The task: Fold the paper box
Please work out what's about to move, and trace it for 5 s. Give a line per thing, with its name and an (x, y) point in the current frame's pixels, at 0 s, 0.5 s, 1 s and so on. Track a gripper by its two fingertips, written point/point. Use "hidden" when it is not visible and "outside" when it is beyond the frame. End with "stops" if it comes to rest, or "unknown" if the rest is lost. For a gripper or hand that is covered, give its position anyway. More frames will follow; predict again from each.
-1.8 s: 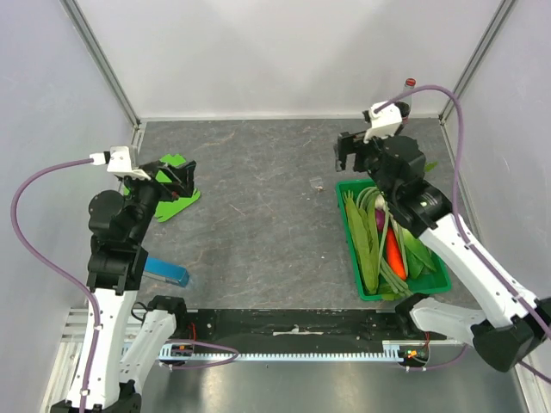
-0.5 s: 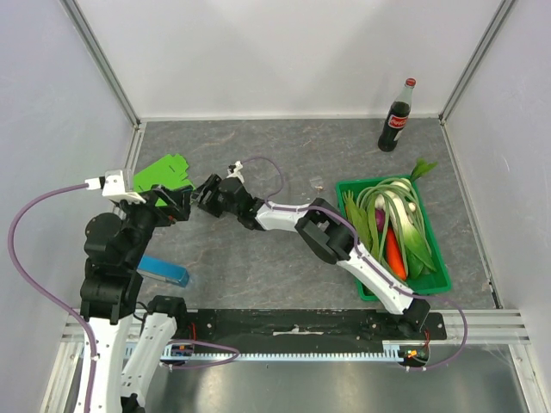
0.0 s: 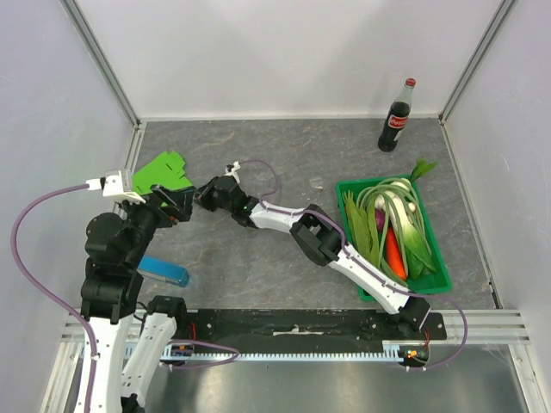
green paper box: (160, 182) (249, 171) (256, 181) (258, 190) (252, 197) (251, 220) (261, 233) (260, 222) (258, 210) stops
robot's left gripper: (167, 190)/(192, 185) (198, 213)/(215, 201) (227, 220)/(232, 206) (234, 195)/(235, 189) (225, 181)/(225, 181) (233, 206)/(233, 206) (246, 217)/(246, 217) (199, 190)/(216, 196) (231, 168)/(242, 170) (247, 158)/(257, 167) (256, 164)/(257, 165)
robot's right gripper: (190, 195)/(190, 195) (274, 181)/(274, 181) (298, 195)/(298, 195) (295, 199)/(295, 199) (317, 177)/(343, 173) (265, 161)/(269, 133) (262, 214)/(259, 207) (267, 202)/(267, 202) (267, 188)/(267, 188) (264, 193)/(264, 193) (263, 195)/(263, 195)

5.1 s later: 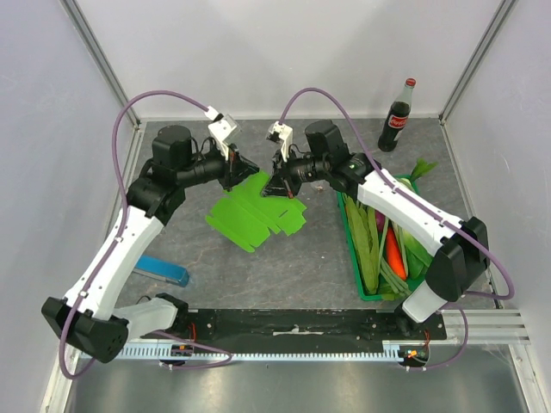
green paper box: (254, 210) (238, 215) (245, 202) (260, 197) (263, 208) (259, 216) (257, 220) (258, 221) (259, 219) (261, 224) (258, 218)
robot's left gripper: (258, 168)/(258, 168) (254, 169)/(257, 171) (258, 175)/(264, 180) (207, 171)/(226, 177) (208, 174)/(211, 173) (234, 195)/(234, 197) (238, 201)/(237, 205) (247, 208)/(246, 209) (242, 195)/(245, 203) (224, 176)/(236, 187) (241, 190)/(247, 199)
robot's right gripper: (262, 193)/(262, 193) (251, 195)/(251, 195) (248, 190)/(248, 190) (275, 186)/(275, 186) (280, 192)/(280, 192) (273, 196)/(273, 196) (270, 199)/(270, 199) (269, 199)/(269, 199) (269, 194)/(269, 194) (266, 207)/(266, 207) (267, 211)/(267, 211)

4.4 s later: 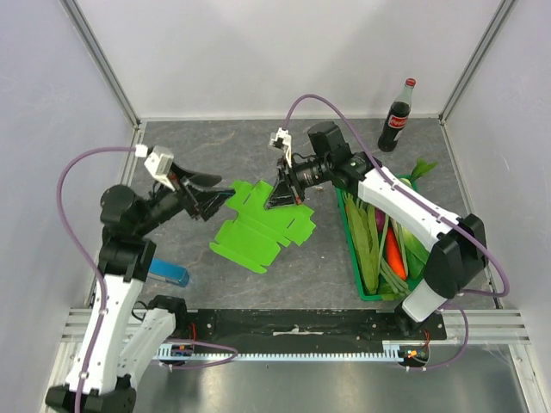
green paper box: (262, 225) (259, 219) (256, 213) (253, 207) (248, 202) (245, 203) (251, 203) (261, 203) (270, 203) (286, 233) (299, 256)
robot's left gripper: (222, 177)/(234, 188) (238, 187)/(245, 198) (247, 203)/(247, 203) (234, 196)/(234, 196) (231, 193)/(231, 193) (231, 193)/(231, 193) (231, 195)/(231, 195) (231, 196)/(231, 196) (230, 206)/(241, 221) (231, 206)/(241, 212) (220, 217)/(231, 218)
robot's right gripper: (266, 205)/(266, 205) (267, 211)/(267, 211) (266, 209)/(268, 204) (281, 166)/(307, 166) (280, 157)/(293, 171) (260, 173)/(266, 183) (258, 176)/(261, 180) (256, 178)/(256, 178) (278, 192)/(278, 192) (310, 218)/(310, 218) (264, 246)/(264, 246)

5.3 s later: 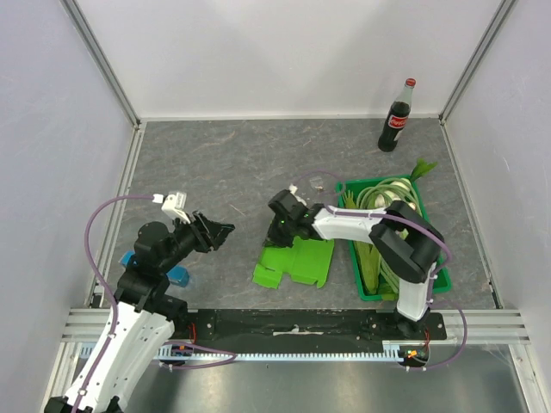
green paper box: (295, 258) (282, 231) (286, 232) (290, 232) (291, 230) (289, 227) (290, 227) (292, 227) (294, 226) (295, 225) (297, 223)
robot's left gripper: (222, 225)/(233, 225) (234, 227)/(244, 227) (237, 224)/(247, 223) (254, 217)/(264, 217) (250, 222)/(256, 222) (249, 232)/(256, 232) (253, 239)/(261, 241) (261, 236)/(271, 240) (261, 235)/(273, 239) (265, 235)/(279, 240) (268, 231)/(282, 235)
robot's right gripper: (265, 243)/(265, 243) (262, 213)/(262, 213) (270, 210)/(270, 210) (281, 222)/(281, 222) (278, 215)/(278, 215) (278, 214)/(278, 214) (277, 214)/(277, 214) (278, 213)/(278, 213) stops

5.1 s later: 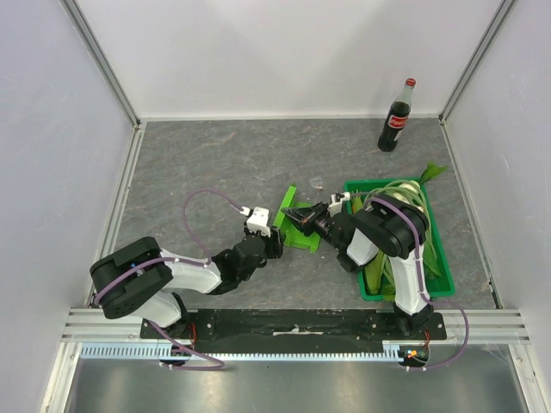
green paper box: (298, 222) (300, 219) (302, 225) (304, 231) (292, 227) (279, 222) (280, 224) (284, 228) (287, 233) (287, 237) (287, 240)
robot's left gripper: (270, 229)/(283, 232) (271, 224)/(286, 226) (267, 219)/(283, 220) (263, 227)/(284, 229) (243, 226)/(262, 227) (240, 216)/(260, 216) (251, 213)/(268, 220) (260, 215)/(266, 218) (263, 217)/(267, 220) stops
robot's right gripper: (283, 214)/(283, 214) (284, 213)/(284, 213) (282, 219)/(282, 219) (282, 223)/(282, 223) (273, 210)/(273, 210) (263, 203)/(263, 203) (261, 209)/(261, 209) (266, 210)/(266, 210) (275, 209)/(283, 216) (275, 209)/(280, 213) (276, 212)/(276, 212)

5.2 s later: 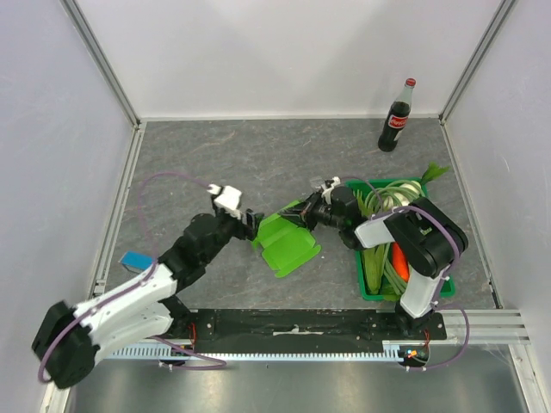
green paper box: (287, 240) (280, 232) (282, 231) (283, 232) (282, 235) (282, 236) (280, 235) (278, 234) stops
robot's left gripper: (242, 203)/(262, 212) (223, 228)/(238, 226) (237, 224)/(249, 225) (250, 225)/(262, 229) (250, 228)/(261, 231) (250, 228)/(260, 232) (253, 224)/(258, 225) (250, 218)/(252, 218) (250, 216)/(250, 216) (241, 227)/(259, 229) (238, 231)/(253, 232)

